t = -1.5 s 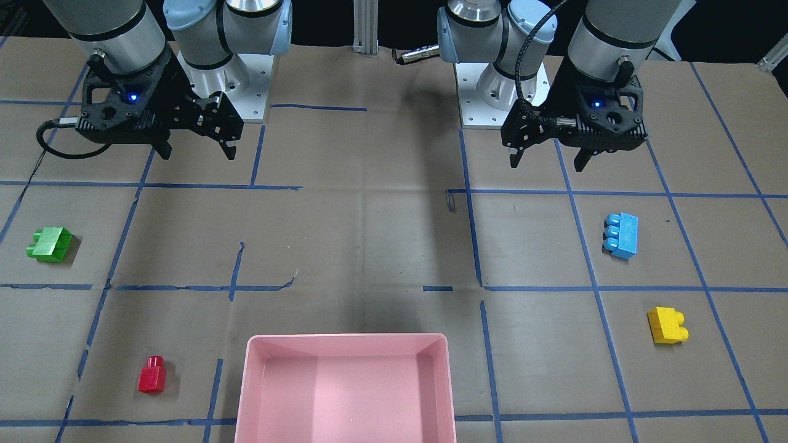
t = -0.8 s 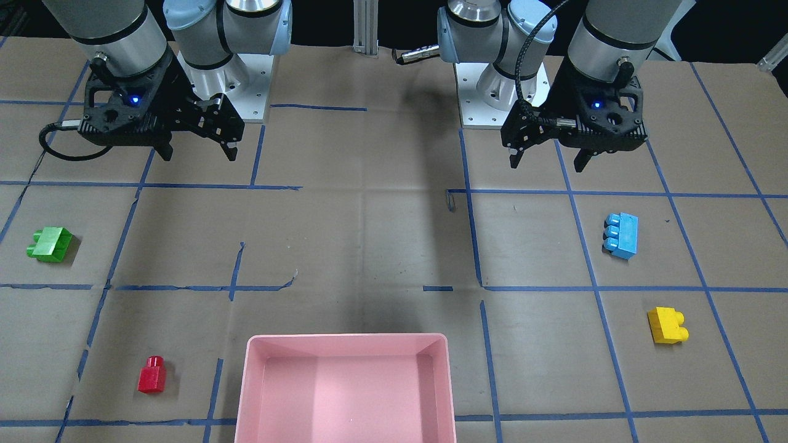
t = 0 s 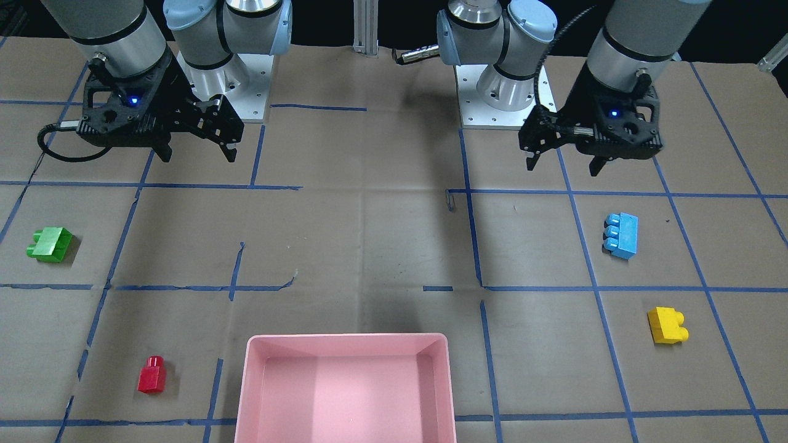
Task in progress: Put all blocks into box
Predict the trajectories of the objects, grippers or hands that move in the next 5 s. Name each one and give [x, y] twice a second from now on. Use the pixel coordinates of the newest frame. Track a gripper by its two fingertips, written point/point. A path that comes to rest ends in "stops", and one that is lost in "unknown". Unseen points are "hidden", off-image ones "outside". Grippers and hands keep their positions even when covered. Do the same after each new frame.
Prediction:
blue block: [622, 235] [622, 235] [622, 235] [622, 235] [622, 235] [622, 235] [622, 235] [623, 235] [626, 236] [629, 236] [648, 267]
robot's left gripper: [589, 173]/[532, 168] [664, 178]/[611, 169] [704, 179]/[657, 168] [694, 197]/[649, 186] [675, 226]/[634, 214] [651, 247]/[613, 235] [635, 246]/[598, 233] [633, 244]/[597, 231] [628, 245]/[597, 233] [635, 241]/[611, 232] [678, 256]/[648, 248]
robot's right gripper: [233, 160]/[174, 159] [229, 160]/[170, 158] [230, 161]/[171, 159] [191, 173]/[127, 176] [78, 177]/[10, 186] [42, 209]/outside [42, 240]/outside [54, 246]/[4, 249] [61, 243]/[12, 246] [67, 241]/[20, 243] [68, 242]/[22, 245]

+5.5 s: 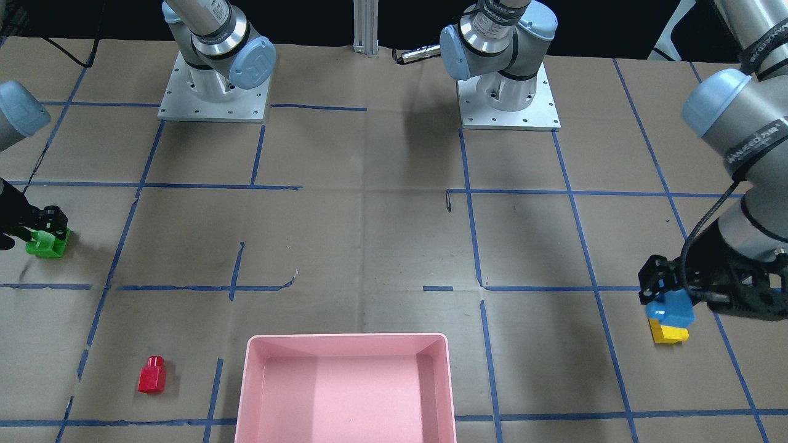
green block: [47, 242] [18, 243] [14, 266] [22, 300] [84, 327] [177, 349] [267, 372] [347, 401] [343, 366] stops
blue block: [670, 303] [537, 368] [455, 399] [399, 411] [374, 416] [365, 416] stops
robot's left gripper: [676, 305]/[641, 300] [559, 379]/[520, 380] [441, 412]/[402, 417] [410, 411]/[373, 418] [420, 409]/[361, 420] [520, 396]/[459, 407] [640, 360]/[584, 365] [713, 301]/[665, 298] [731, 300]/[685, 293] [717, 324]/[675, 319] [701, 328]/[660, 323]
robot's right gripper: [63, 237]/[30, 238] [39, 237]/[6, 239] [1, 260]/outside [32, 293]/outside [55, 307]/[8, 330] [106, 327]/[59, 357] [296, 354]/[272, 392] [356, 380]/[339, 420] [358, 367]/[332, 429] [346, 350]/[317, 415] [203, 357]/[143, 413]

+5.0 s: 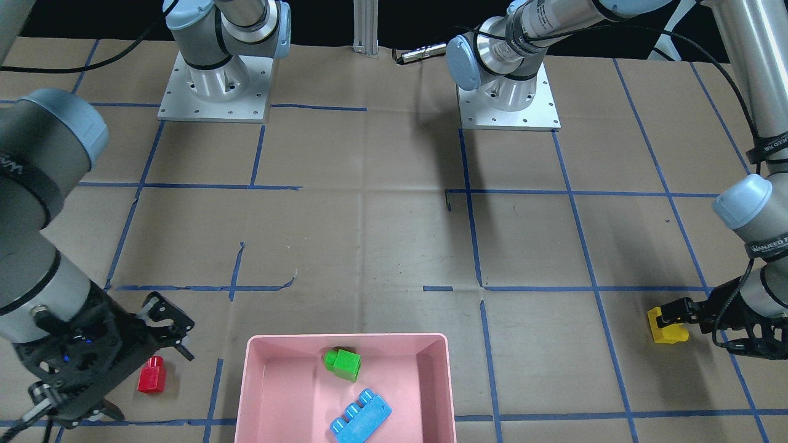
yellow block: [667, 325] [667, 325] [680, 331] [699, 341] [718, 350] [625, 371] [529, 392] [432, 413] [425, 413] stops
red block: [153, 375] [153, 375] [153, 375] [153, 375] [153, 375] [142, 388] [132, 401] [121, 414] [200, 418] [285, 421] [346, 425]
robot's left gripper: [699, 328]/[659, 322] [690, 324]/[651, 318] [681, 324]/[654, 320] [701, 331]/[673, 328] [726, 348]/[691, 344] [580, 376]/[542, 380] [450, 394]/[412, 399] [444, 395]/[391, 402] [468, 374]/[406, 383] [564, 304]/[501, 307] [581, 211]/[522, 210]
robot's right gripper: [192, 357]/[130, 411] [165, 367]/[104, 385] [175, 372]/[122, 379] [176, 372]/[123, 377] [172, 376]/[131, 380] [168, 381]/[149, 382] [152, 395]/[131, 397] [138, 412]/[114, 417] [156, 431]/[128, 442] [317, 415]/[295, 432] [367, 402]/[337, 429]

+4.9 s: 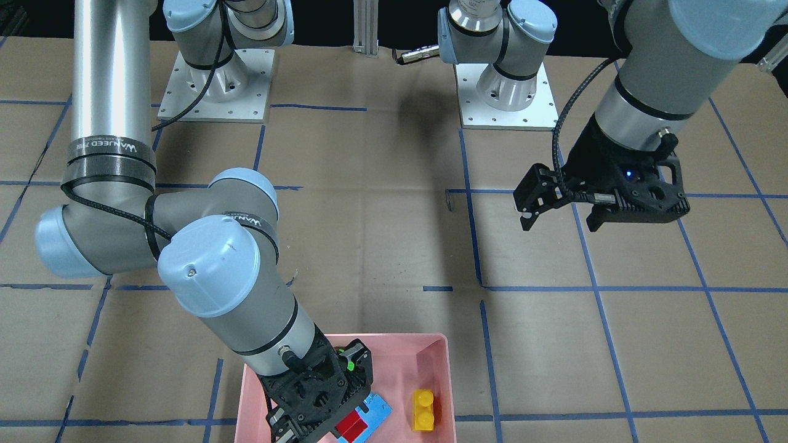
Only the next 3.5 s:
red block: [348, 423] [323, 417] [291, 403] stops
robot's left gripper: [584, 231]/[524, 231] [572, 184]/[514, 182] [569, 178]/[509, 176] [568, 178]/[509, 174] [571, 183]/[511, 178] stops
robot's right gripper: [362, 408]/[339, 429] [373, 374]/[324, 417] [358, 310]/[311, 347] [338, 232]/[281, 251] [271, 177]/[210, 177] [222, 129]/[160, 122] [233, 126]/[177, 120] [233, 133]/[177, 126]

